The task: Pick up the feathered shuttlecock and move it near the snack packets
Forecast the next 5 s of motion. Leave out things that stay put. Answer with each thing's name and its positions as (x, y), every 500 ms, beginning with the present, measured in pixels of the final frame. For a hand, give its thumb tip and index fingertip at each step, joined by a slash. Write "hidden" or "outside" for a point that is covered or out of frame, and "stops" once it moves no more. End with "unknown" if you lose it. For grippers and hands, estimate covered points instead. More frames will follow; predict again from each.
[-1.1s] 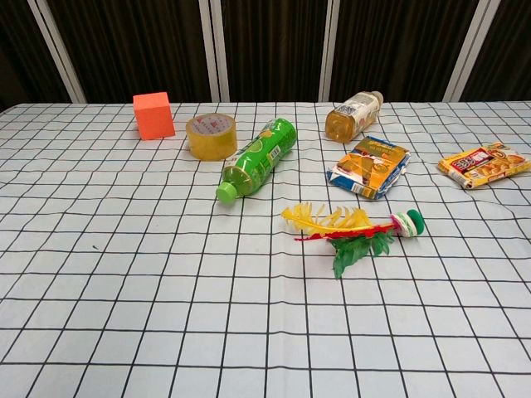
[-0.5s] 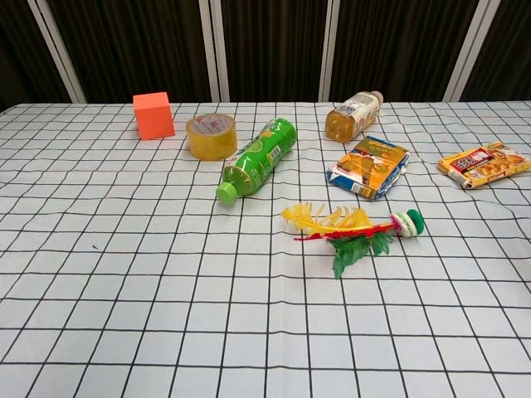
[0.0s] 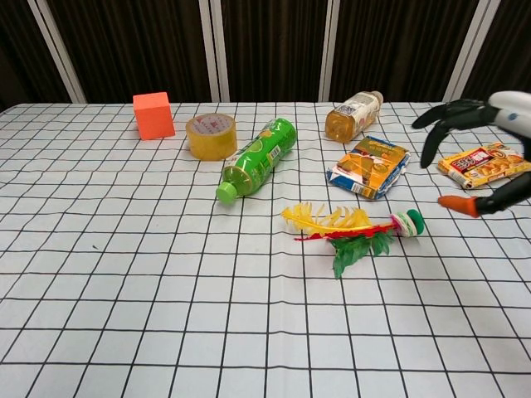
colorful feathered shuttlecock: (358, 233) (358, 233) (358, 233) (354, 232) (355, 197) (381, 170) (420, 165) (458, 171) (474, 174) (482, 171) (495, 184)
five-fingered robot hand: (439, 200)/(424, 166) (341, 243)/(335, 217) (309, 243)/(308, 225) (305, 235)/(309, 230) (333, 171)/(337, 164) (390, 124)/(394, 113) (451, 117)/(457, 104) (474, 126)/(481, 115) (489, 129)/(498, 119) (513, 127)/(519, 114) outside

